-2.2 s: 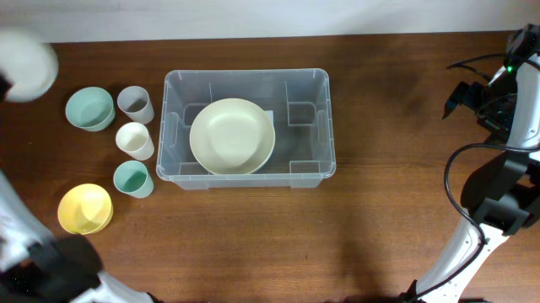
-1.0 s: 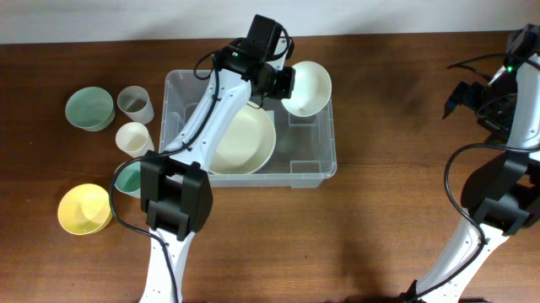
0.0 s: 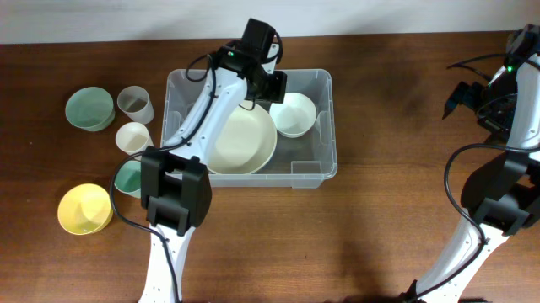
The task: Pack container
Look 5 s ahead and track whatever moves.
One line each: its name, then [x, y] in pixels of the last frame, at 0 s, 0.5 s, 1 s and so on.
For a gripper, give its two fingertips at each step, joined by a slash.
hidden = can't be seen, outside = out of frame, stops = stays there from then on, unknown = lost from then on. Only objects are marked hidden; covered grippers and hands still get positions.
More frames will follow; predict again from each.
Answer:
mint green bowl: [90, 109] [90, 109] [90, 109] [90, 109] [91, 110] [90, 113] [138, 102] [219, 80] [287, 72] [289, 90] [289, 94]
robot's left gripper: [260, 89]/[282, 92] [106, 52]/[144, 42] [55, 113]/[80, 94] [73, 130]/[97, 112] [73, 136]/[95, 118] [87, 131]/[87, 131] [11, 93]/[11, 93] [151, 38]/[152, 38] [269, 77]/[269, 77] [268, 93]/[268, 93] [270, 94]/[270, 94]

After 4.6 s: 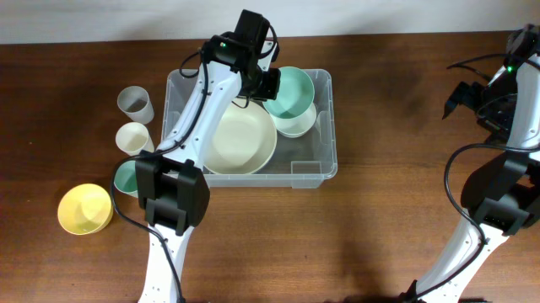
mint green bowl: [289, 93] [289, 94] [291, 102] [293, 113] stops
robot's left gripper: [268, 93]/[268, 93] [270, 94]/[270, 94] [269, 94]/[274, 95] [259, 87]/[283, 93] [135, 48]/[181, 41] [28, 116]/[68, 83] [41, 183]/[75, 144] [47, 236]/[76, 192] [50, 267]/[66, 223] [50, 259]/[62, 216] [72, 248]/[86, 208]

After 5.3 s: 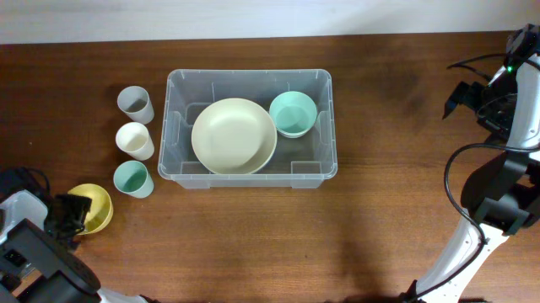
yellow bowl: [87, 209] [73, 190] [12, 88] [171, 78] [289, 82] [291, 93] [294, 104] stops
robot's left gripper: [75, 242]/[85, 214] [65, 215]/[65, 215] [10, 107]/[10, 107] [214, 47]/[214, 47] [268, 84]/[268, 84] [270, 90]/[270, 90] [270, 96]/[276, 97] [269, 91]/[279, 94] [269, 90]/[275, 91] [267, 95]/[274, 97] [272, 98]/[272, 98]

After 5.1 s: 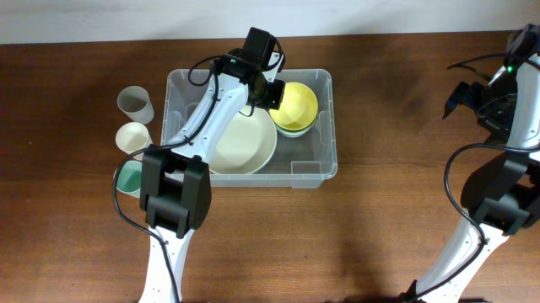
gray cup: [136, 104] [136, 104] [136, 104] hidden [136, 104] [136, 104] [136, 104] [136, 104] [180, 91] [224, 79] [269, 85]
robot's left gripper: [272, 98]/[272, 98] [272, 105]/[272, 105] [252, 100]/[285, 106] [207, 46]/[248, 48] [70, 72]/[116, 56] [82, 101]/[122, 84] [92, 110]/[129, 94] [103, 115]/[130, 103] [102, 100]/[102, 99] [103, 50]/[103, 50] [267, 88]/[267, 88]

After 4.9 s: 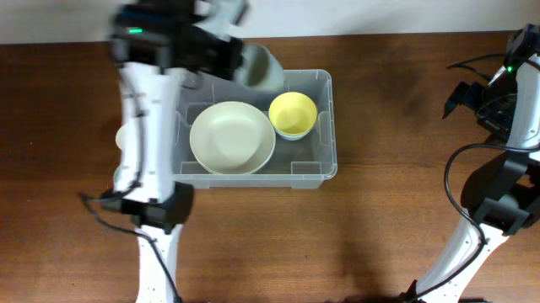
gray cup: [259, 68] [296, 138] [300, 153] [306, 162] [305, 155] stops
cream cup: [135, 141] [135, 141] [135, 141] [135, 141] [135, 141] [135, 141] [126, 131] [118, 121] [109, 110] [130, 47] [256, 91]
robot's left gripper: [248, 71]/[248, 71] [284, 131]/[284, 132] [286, 134]/[289, 135] [282, 130]/[290, 134] [200, 86]/[241, 94] [86, 118]/[128, 100] [93, 153]/[131, 134] [110, 151]/[129, 142] [87, 113]/[87, 113] [94, 46]/[94, 46] [253, 98]/[253, 98]

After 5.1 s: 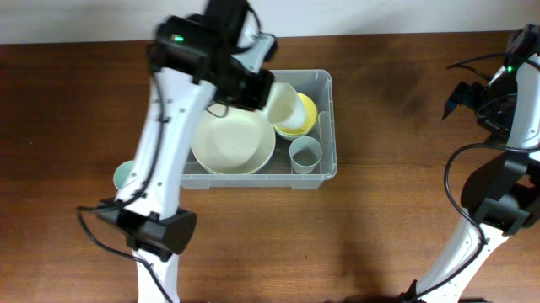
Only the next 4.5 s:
cream cup: [284, 105] [300, 130] [300, 132] [300, 135] [301, 141] [305, 151] stops
robot's left gripper: [266, 108]/[266, 108] [285, 127]/[285, 127] [286, 129]/[286, 129] [285, 131]/[285, 131] [281, 135]/[291, 138] [261, 124]/[298, 135] [136, 115]/[183, 107] [60, 161]/[106, 129] [91, 195]/[129, 165] [102, 208]/[134, 177]

